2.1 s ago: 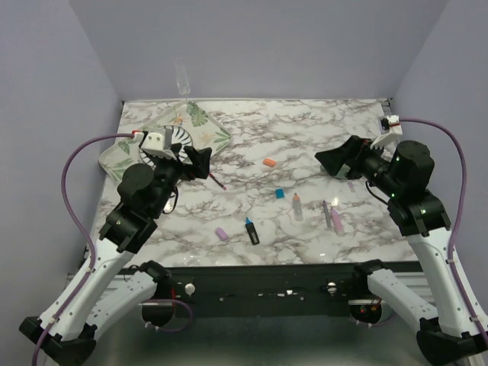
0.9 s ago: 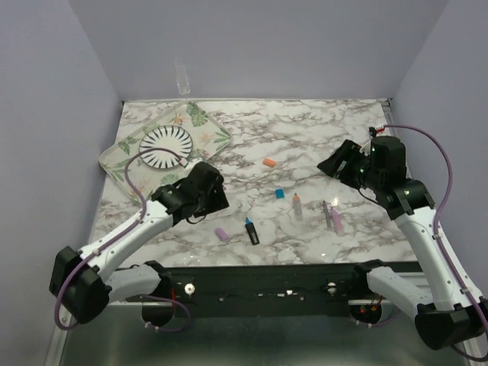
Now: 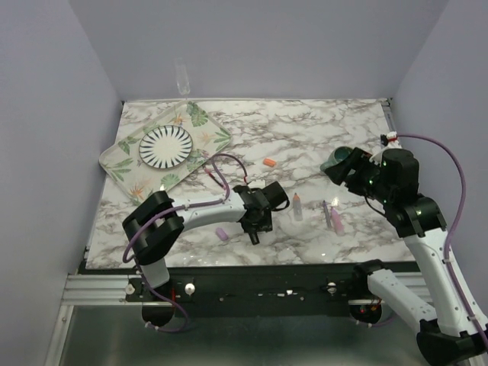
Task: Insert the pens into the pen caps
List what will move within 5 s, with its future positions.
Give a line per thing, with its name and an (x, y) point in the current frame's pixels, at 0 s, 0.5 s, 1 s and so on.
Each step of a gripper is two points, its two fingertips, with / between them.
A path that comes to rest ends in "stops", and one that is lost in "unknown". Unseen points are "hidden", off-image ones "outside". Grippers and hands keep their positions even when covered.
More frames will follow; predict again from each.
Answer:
black highlighter with blue tip: (252, 232) (252, 232) (252, 231) (252, 226) (256, 203) (257, 194) (255, 194) (253, 193) (254, 187) (260, 178) (265, 177)
robot's left gripper: (255, 231)/(266, 230) (247, 230)/(260, 230) (249, 233)/(257, 233) (251, 226)/(256, 227) (253, 201)/(259, 203) (255, 198)/(261, 199) (253, 197)/(259, 199) (253, 197)/(258, 198) (246, 194)/(262, 199) (247, 181)/(259, 189) (267, 192)/(268, 196)
robot's right gripper: (328, 169)/(344, 177) (330, 170)/(347, 177) (328, 172)/(346, 179) (319, 177)/(334, 183) (286, 190)/(295, 195) (264, 184)/(271, 186) (255, 186)/(262, 187) (251, 187)/(256, 188) (252, 185)/(252, 185) (268, 159)/(268, 159) (268, 169)/(268, 169)

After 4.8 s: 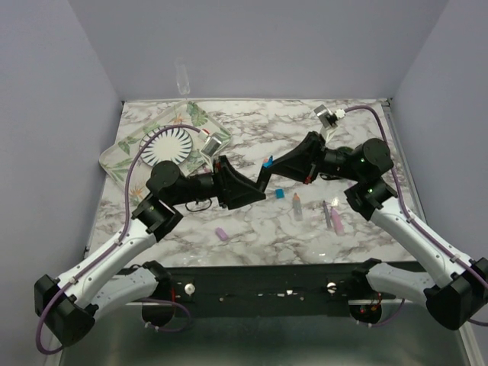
black highlighter with blue tip: (265, 175) (265, 178) (262, 180) (247, 179) (210, 169) (201, 172) stops
robot's left gripper: (265, 189)/(266, 195) (267, 193)/(268, 197) (268, 195)/(268, 196) (249, 194)/(250, 195) (211, 180)/(213, 181) (206, 181)/(208, 182) stops
robot's right gripper: (268, 166)/(268, 166) (267, 170)/(267, 170) (265, 172)/(265, 172) (272, 166)/(280, 159) (275, 184)/(287, 184) (274, 190)/(284, 188) (275, 195)/(284, 194) (270, 191)/(279, 190) (272, 190)/(277, 189) (269, 191)/(273, 190) (267, 193)/(271, 192)

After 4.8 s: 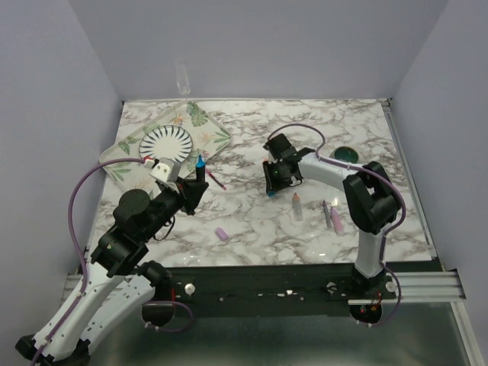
black highlighter with blue tip: (201, 172) (200, 172) (199, 172) (202, 173) (211, 171) (225, 165) (234, 157) stops
blue pen cap: (271, 192) (269, 194) (268, 195) (269, 195) (265, 171) (258, 126) hidden hidden (236, 130) hidden hidden
robot's left gripper: (206, 181)/(208, 182) (206, 181)/(208, 182) (205, 181)/(206, 182) (206, 182)/(208, 183) (222, 189)/(223, 190) (230, 185)/(231, 186) (237, 166)/(239, 167) stops
robot's right gripper: (268, 192)/(273, 191) (266, 194)/(271, 193) (264, 197)/(273, 194) (266, 196)/(272, 194) (268, 189)/(274, 187) (266, 103)/(272, 103) (244, 121)/(251, 122) (236, 128)/(242, 129) stops

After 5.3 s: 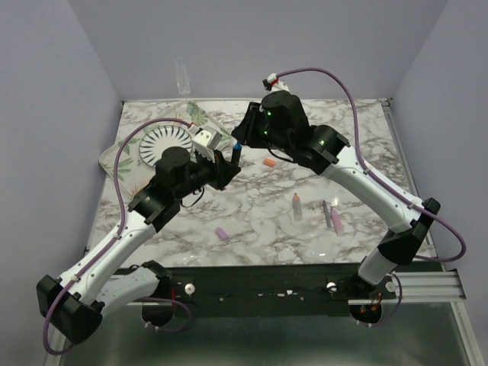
black highlighter with blue tip: (236, 156) (237, 157) (237, 156) (236, 156) (235, 156) (234, 155) (233, 155) (233, 155) (235, 157) (239, 152) (235, 144)
robot's left gripper: (239, 166)/(240, 167) (239, 167)/(241, 168) (239, 167)/(241, 168) (239, 168)/(241, 169) (239, 168)/(241, 169) (236, 167)/(238, 167) (235, 165)/(236, 166) (236, 164)/(237, 165) (237, 167)/(239, 168) (241, 161)/(242, 162) (239, 155)/(241, 156)
robot's right gripper: (234, 132)/(241, 133) (236, 137)/(243, 137) (236, 127)/(243, 127) (237, 137)/(245, 137) (234, 141)/(241, 141) (231, 142)/(239, 142) (229, 142)/(237, 143) (229, 142)/(236, 142) (233, 146)/(240, 145) (239, 139)/(246, 138) (239, 138)/(249, 136)

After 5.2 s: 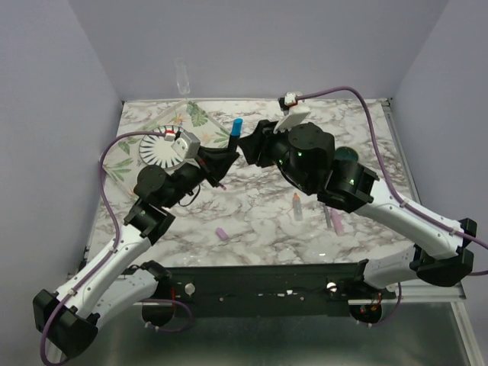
black highlighter with blue tip: (233, 142) (235, 149) (236, 173) (234, 182) (234, 183) (234, 183) (235, 183) (238, 181) (245, 178) stops
blue pen cap: (237, 127) (239, 133) (240, 159) (237, 169) (238, 170) (238, 169) (238, 169) (241, 168) (248, 167) (252, 169) (250, 171)
robot's left gripper: (237, 150)/(238, 151) (237, 156)/(239, 157) (239, 183)/(239, 185) (240, 192)/(240, 194) (240, 193)/(240, 195) (240, 192)/(240, 195) (241, 193)/(241, 195) (242, 190)/(242, 193) (249, 184)/(249, 186) (251, 187)/(251, 189) (248, 188)/(248, 190)
robot's right gripper: (239, 139)/(251, 137) (234, 145)/(254, 132) (262, 155)/(271, 125) (238, 186)/(237, 155) (226, 178)/(226, 156) (221, 177)/(221, 159) (221, 177)/(222, 155) (222, 163)/(223, 162) (233, 156)/(233, 155) (237, 164)/(238, 163) (235, 167)/(236, 165)

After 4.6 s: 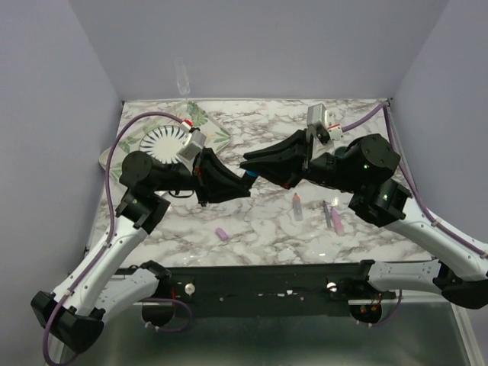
black highlighter with blue tip: (248, 179) (245, 180) (243, 181) (242, 181) (242, 181) (241, 170) (247, 173) (255, 194) (258, 204) stops
blue pen cap: (253, 170) (249, 171) (247, 173) (248, 173) (249, 173) (247, 158) (250, 162) (255, 184) (257, 194) stops
robot's left gripper: (250, 187)/(250, 189) (247, 188)/(246, 190) (246, 189)/(245, 192) (245, 191)/(244, 193) (244, 191)/(243, 193) (244, 176)/(244, 178) (245, 179)/(246, 180) (261, 206)/(262, 206) (253, 202)/(271, 196) (220, 198)/(241, 190) (214, 186)/(236, 182)
robot's right gripper: (238, 165)/(239, 164) (234, 167)/(234, 165) (231, 169)/(231, 168) (233, 168)/(234, 167) (232, 168)/(232, 167) (231, 173)/(247, 159) (279, 149)/(306, 139) (288, 170)/(318, 168) (287, 178)/(317, 178) (304, 201)/(320, 202) (289, 211)/(299, 210)

